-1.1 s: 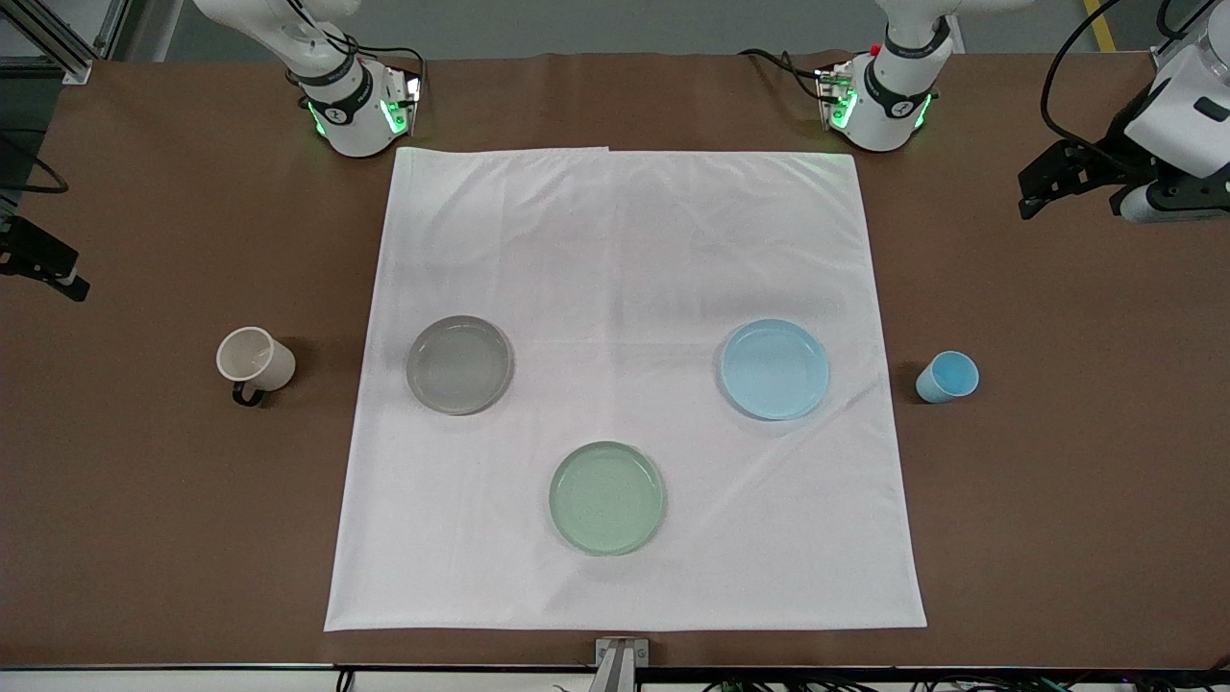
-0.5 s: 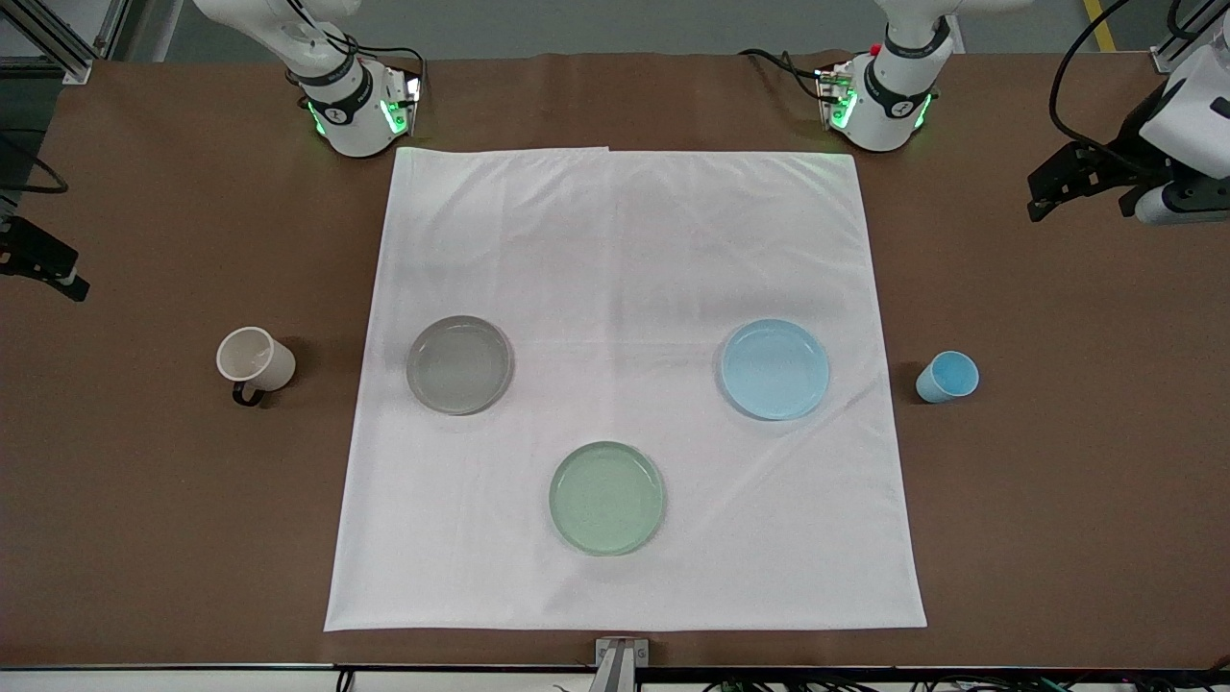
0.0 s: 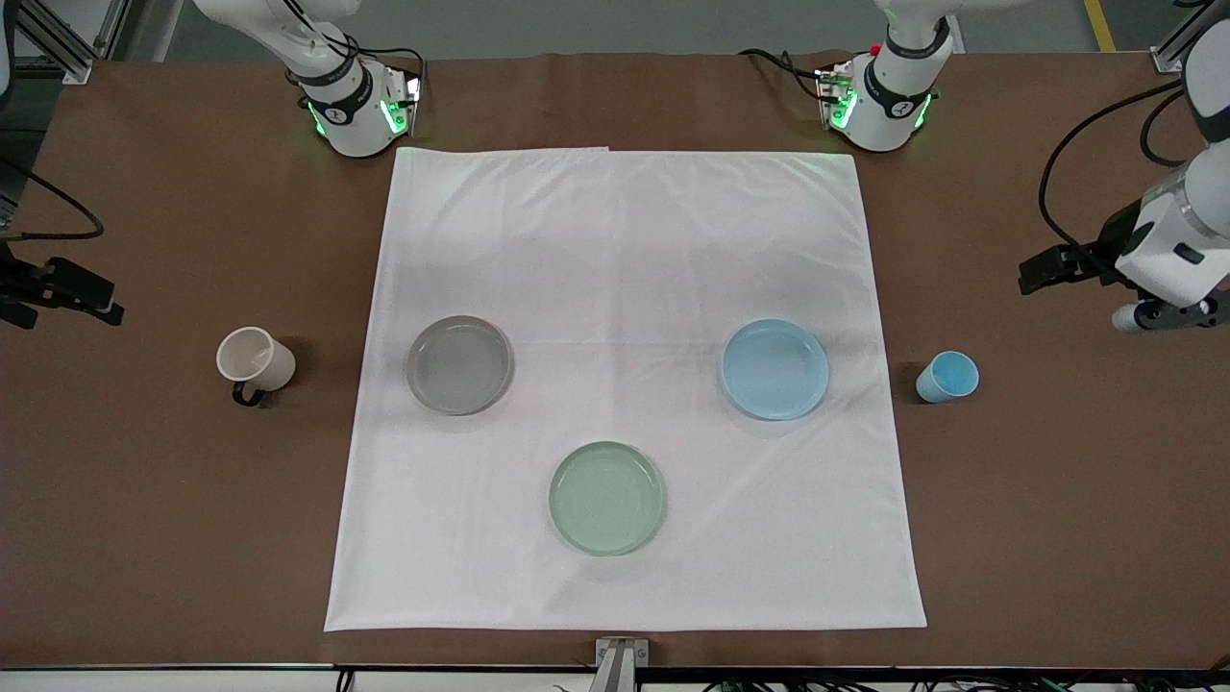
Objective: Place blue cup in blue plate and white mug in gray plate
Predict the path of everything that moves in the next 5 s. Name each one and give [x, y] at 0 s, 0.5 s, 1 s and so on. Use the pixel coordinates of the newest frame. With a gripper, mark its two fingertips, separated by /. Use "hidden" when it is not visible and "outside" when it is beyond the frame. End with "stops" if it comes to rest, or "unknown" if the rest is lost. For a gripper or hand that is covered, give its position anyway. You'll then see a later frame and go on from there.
white mug: [254, 361] [254, 361] [254, 361] [253, 361] [252, 361] [250, 356] [325, 333] [411, 340] [441, 347] [449, 349] [452, 350]
blue cup: [947, 377] [947, 377] [947, 377] [941, 377] [924, 377] [846, 360] [775, 359] stops
robot's left gripper: [1024, 289]/[1097, 281] [997, 343]/[1055, 332] [961, 378]/[1002, 370] [954, 381]/[973, 378] [945, 378]/[947, 378] [859, 360]/[861, 359] [785, 354]/[787, 354] [780, 367]/[790, 362] [821, 380]/[870, 359] [950, 377]/[1015, 352] [1060, 285]/[1146, 269]
robot's right gripper: [42, 322]/[121, 319] [133, 386]/[194, 388] [206, 397]/[256, 401] [227, 398]/[261, 401] [239, 400]/[252, 400] [240, 396]/[251, 397] [315, 378]/[327, 376] [411, 385]/[423, 384] [434, 390]/[445, 389] [441, 393]/[452, 393] [448, 394]/[460, 393]

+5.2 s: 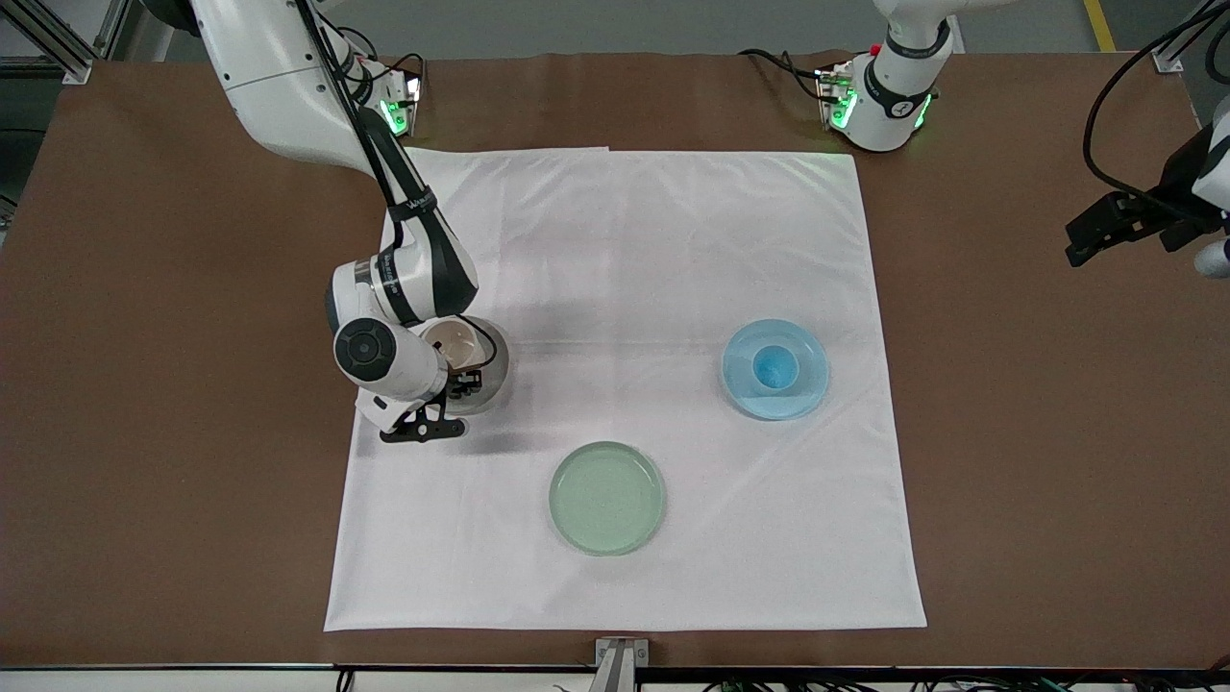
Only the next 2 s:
robot's left gripper: [1073, 259]/[1159, 246] [1062, 232]/[1145, 220] [1053, 222]/[1136, 212] [1047, 215]/[1130, 206] [1050, 210]/[1133, 203]
robot's right gripper: [442, 391]/[467, 389] [317, 312]/[377, 311] [180, 263]/[241, 263] [80, 273]/[151, 274] outside/[84, 267]

